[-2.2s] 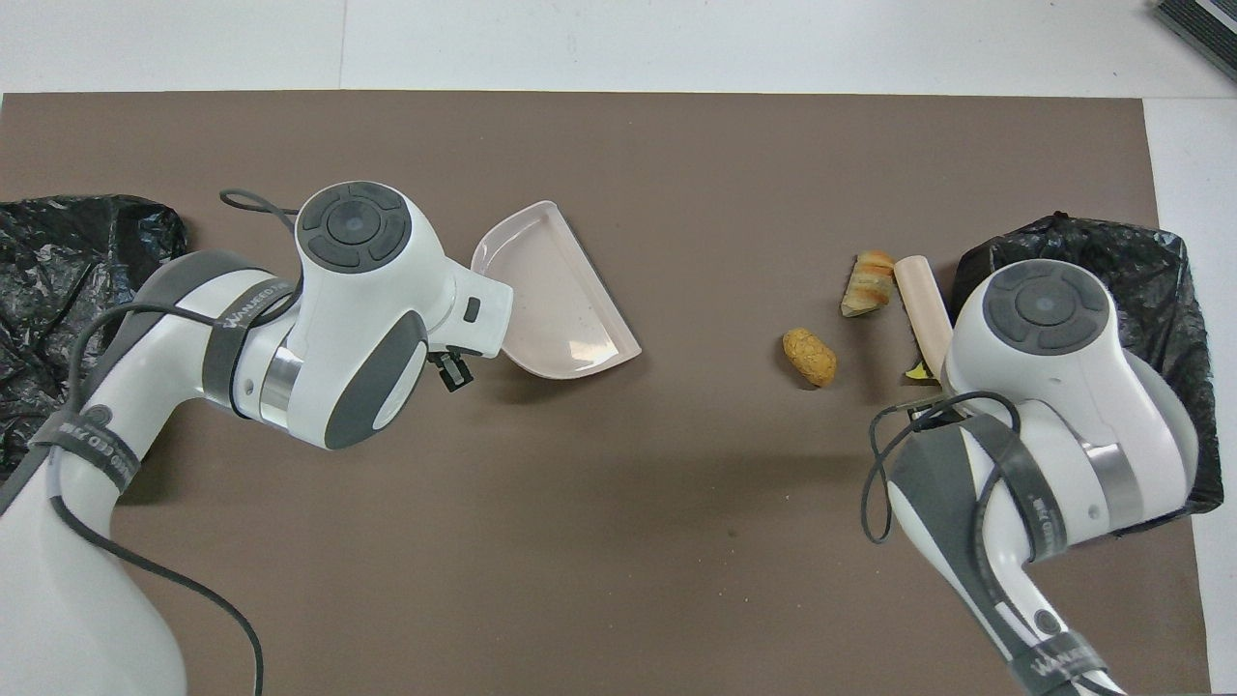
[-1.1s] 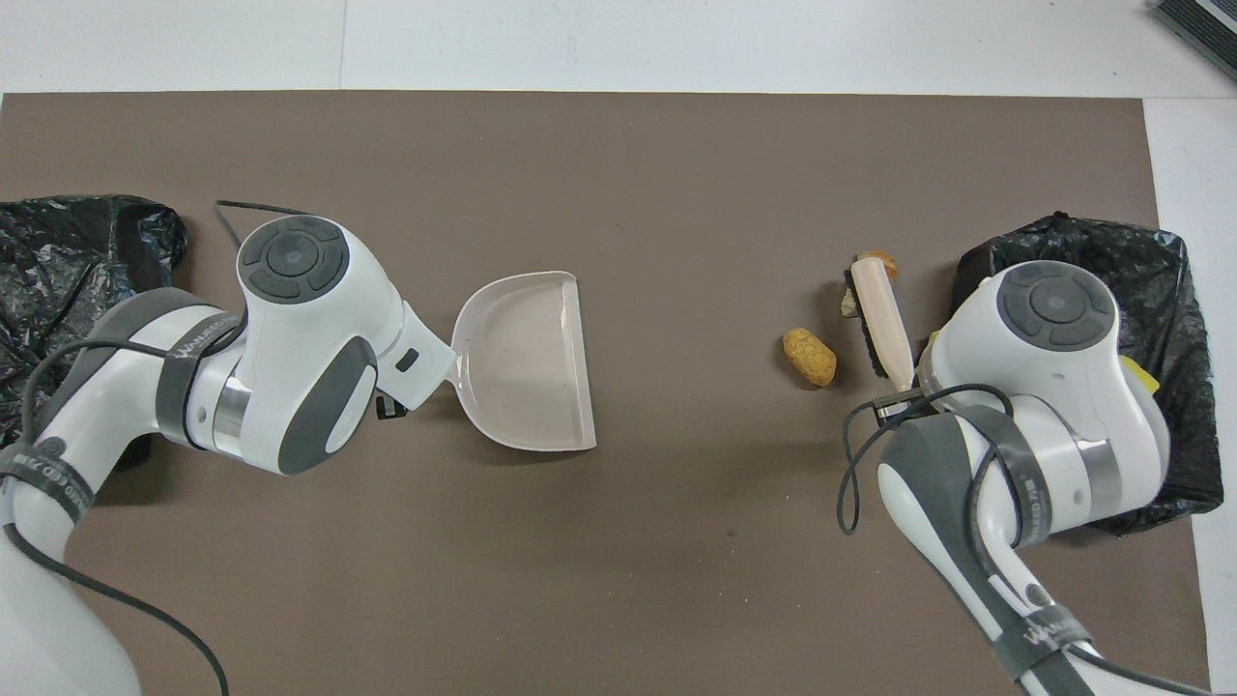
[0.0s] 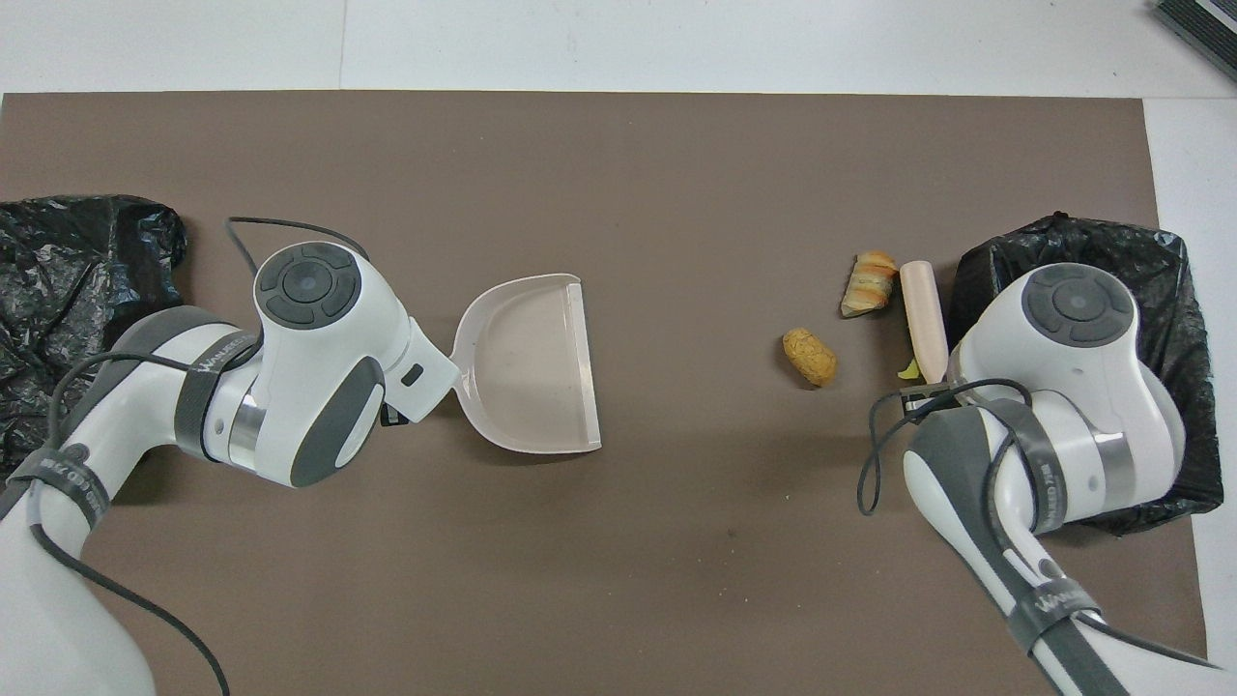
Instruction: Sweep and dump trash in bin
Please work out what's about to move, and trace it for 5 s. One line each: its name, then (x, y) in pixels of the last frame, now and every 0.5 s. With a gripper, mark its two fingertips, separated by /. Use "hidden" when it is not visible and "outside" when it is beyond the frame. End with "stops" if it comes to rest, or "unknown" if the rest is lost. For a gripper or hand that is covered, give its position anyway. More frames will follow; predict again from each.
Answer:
beige hand brush: (935, 375) (834, 382) (809, 379) (853, 371) (804, 395) (750, 416) (658, 435) (592, 443) (627, 409) (691, 359) (676, 355)
brown nugget: (808, 356) (784, 356) (737, 362) (738, 362) (719, 362) (690, 363) (602, 384) (520, 386) (497, 378) stops
striped croissant piece: (868, 282) (780, 296) (743, 301) (746, 300) (726, 302) (696, 305) (657, 300) (636, 298) (635, 299) (634, 299) (616, 302)
yellow sponge piece: (920, 363) (815, 374) (766, 381) (769, 381) (746, 388) (712, 399) (621, 415) (553, 423) (586, 390) (650, 341) (633, 335)
robot's right gripper: (957, 416)/(936, 418) (846, 431)/(827, 434) (831, 426)/(809, 429) (883, 407)/(863, 411) (851, 432)/(831, 436) (771, 461)/(751, 463) (683, 474)/(664, 477) (588, 505)/(568, 508) (655, 451)/(635, 454) (715, 397)/(695, 399) (704, 393)/(685, 395)

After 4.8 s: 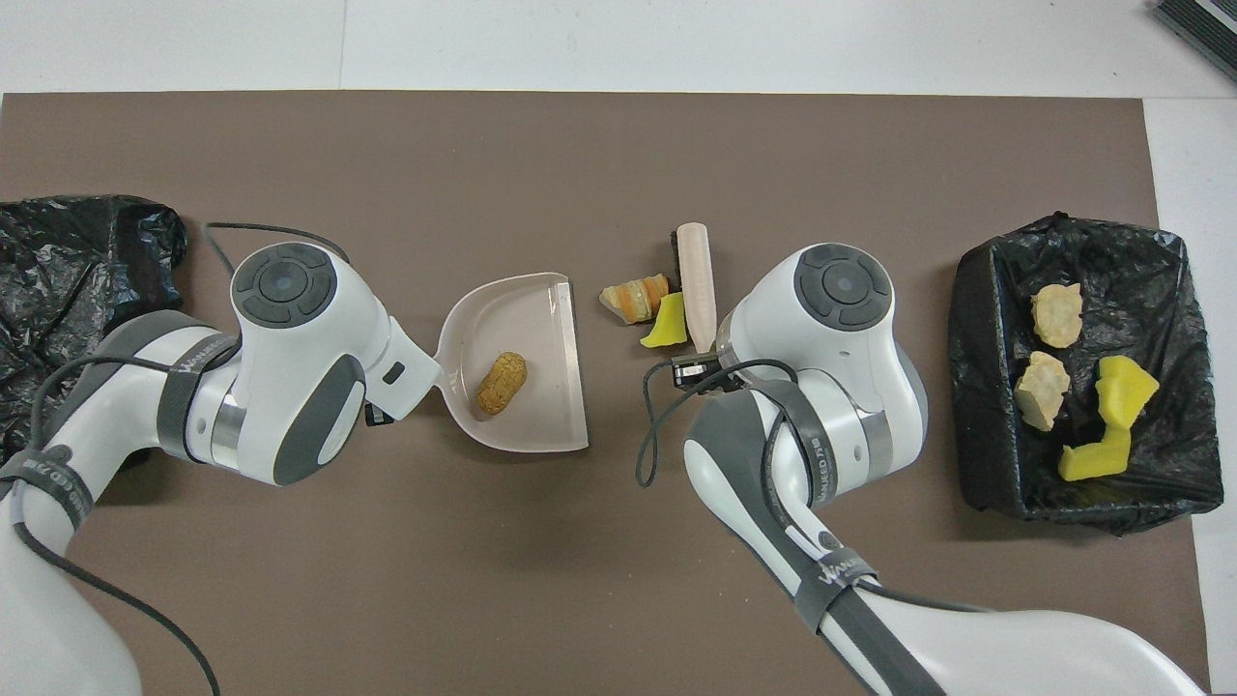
beige dustpan: (493, 363) (489, 362) (485, 360) (483, 360) (478, 362) (462, 364) (436, 366) (425, 368) (423, 378) (422, 385) (424, 388)
beige hand brush: (705, 338) (639, 376) (589, 413) (551, 454) (522, 508) (549, 580) (568, 585) (562, 577) (557, 564) (542, 549) (490, 524)
brown nugget: (501, 383) (498, 381) (493, 382) (479, 389) (459, 379) (440, 377) (411, 375) (400, 374) (398, 386) (397, 396) (400, 397)
striped croissant piece: (634, 298) (593, 307) (553, 325) (527, 345) (507, 354) (489, 356) (463, 356) (454, 358) (452, 368) (452, 376) (454, 378)
yellow sponge piece: (667, 323) (589, 351) (542, 393) (512, 424) (496, 433) (514, 436) (529, 470) (526, 469) (535, 455) (536, 440) (515, 427)
robot's left gripper: (393, 389)/(391, 367) (393, 389)/(391, 367) (386, 387)/(384, 365) (386, 388)/(384, 365) (381, 385)/(379, 362) (362, 378)/(362, 356) (332, 369)/(334, 346) (319, 366)/(322, 344) (314, 372)/(319, 349) (317, 394)/(319, 372) (317, 396)/(319, 373)
robot's right gripper: (720, 382)/(701, 384) (659, 422)/(640, 426) (601, 468)/(581, 471) (575, 509)/(554, 513) (537, 568)/(516, 571) (556, 651)/(533, 650) (578, 652)/(556, 651) (573, 645)/(551, 643) (566, 638)/(544, 635) (549, 615)/(528, 610) (496, 591)/(475, 585)

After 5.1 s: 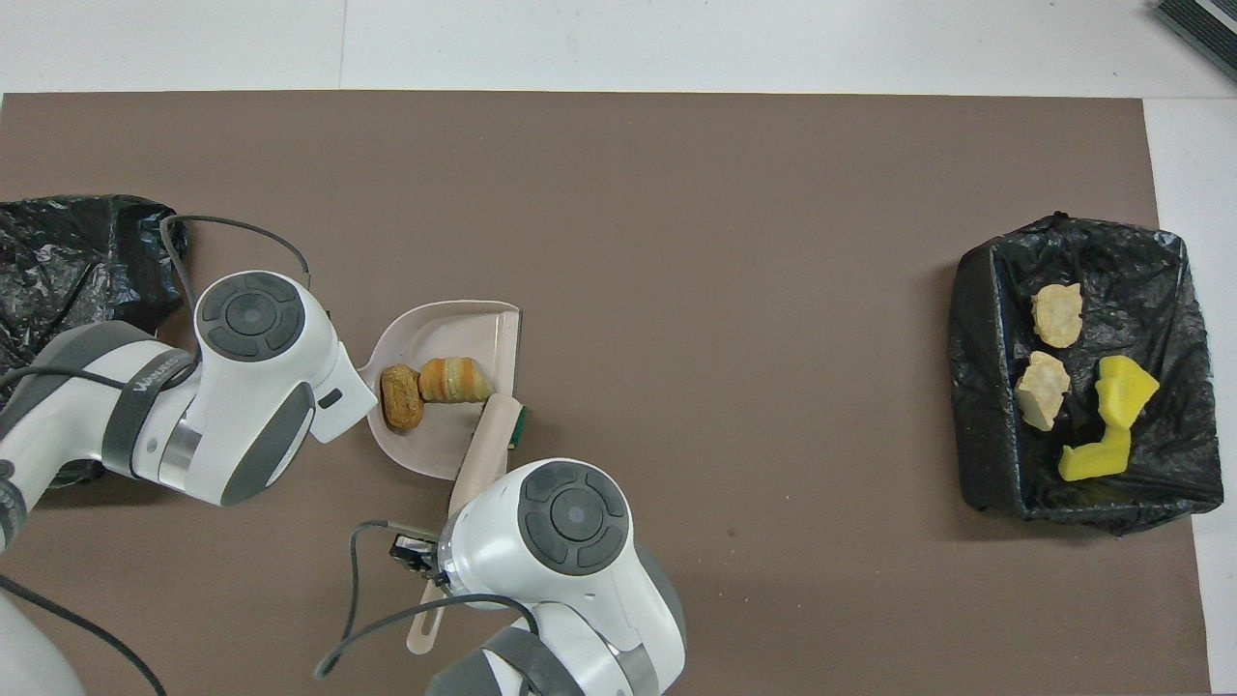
beige dustpan: (425, 389) (421, 385) (408, 375) (406, 373) (393, 364) (343, 332) (206, 308) (46, 311) (5, 315) hidden hidden
beige hand brush: (464, 512) (426, 488) (435, 517) (529, 541) (580, 548) (608, 553) (625, 549) stops
brown nugget: (400, 396) (394, 394) (381, 385) (379, 381) (366, 373) (314, 342) (175, 322) (6, 331) hidden hidden hidden
striped croissant piece: (454, 379) (448, 375) (437, 368) (434, 366) (422, 356) (375, 326) (240, 298) (66, 302) hidden hidden hidden
yellow sponge piece: (506, 425) (478, 412) hidden (456, 445) (447, 437) (398, 408) (258, 389) (71, 396) hidden hidden hidden
robot's left gripper: (316, 392)/(319, 369) (311, 386)/(314, 363) (296, 376)/(299, 353) (295, 371)/(299, 348) (286, 369)/(290, 346) (223, 333)/(227, 308) (56, 318)/(60, 291) outside outside outside outside
robot's right gripper: (461, 580)/(440, 573) (415, 555)/(393, 547) (428, 581)/(405, 576) (530, 605)/(507, 604) (595, 608)/(573, 609) (620, 615)/(599, 616) (636, 606)/(616, 607) (650, 607)/(613, 609) (685, 584)/(599, 591) (765, 506)/(669, 525) (979, 404)/(890, 431)

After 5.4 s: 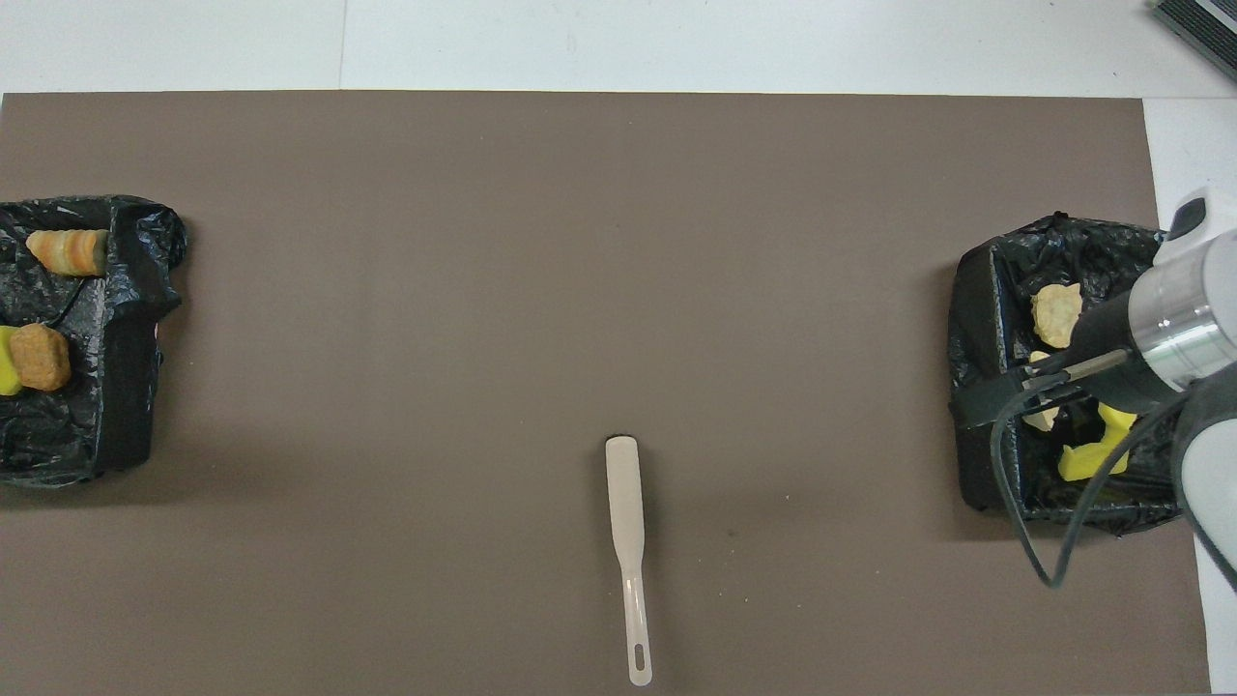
beige dustpan: hidden hidden (111, 287) (297, 275) (435, 268) (493, 252) (559, 253) (594, 246) stops
robot's left gripper: outside outside outside (191, 336)/(181, 313) (385, 362)/(366, 348) (468, 358)/(446, 351) (547, 354)/(524, 352) (600, 332)/(578, 332) (614, 330)/(592, 331) (608, 308)/(554, 314) (493, 244)/(418, 259)
robot's right gripper: (1046, 387)/(959, 413) (1096, 381)/(1005, 403) (1127, 363)/(1031, 384) (1169, 334)/(1068, 352) (1182, 338)/(1073, 347) (1208, 345)/(1096, 352) outside/(1166, 352) outside/(1159, 356) outside/(1141, 342) (1220, 374)/(1108, 360) (1219, 374)/(1108, 361)

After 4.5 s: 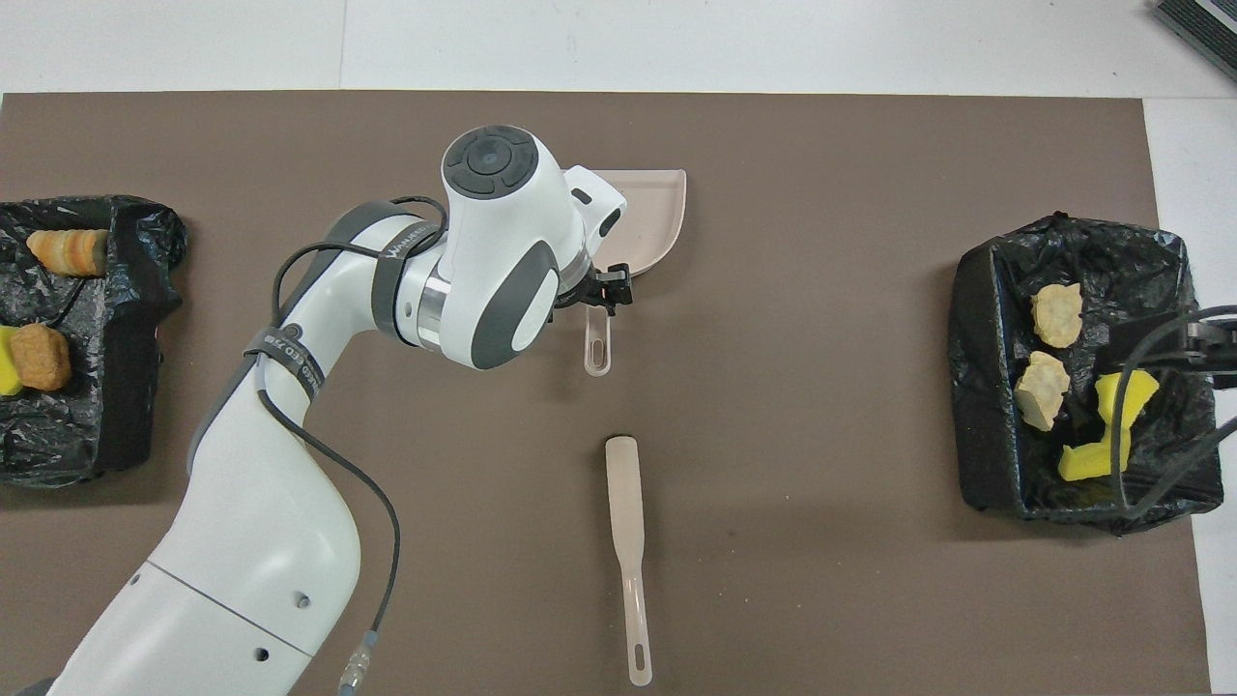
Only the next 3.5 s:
robot's left gripper: (608, 309)/(555, 315) (497, 245)/(422, 260) (318, 249)/(228, 250) (223, 347)/(115, 348) (200, 384)/(91, 389) (184, 356)/(76, 362) stops

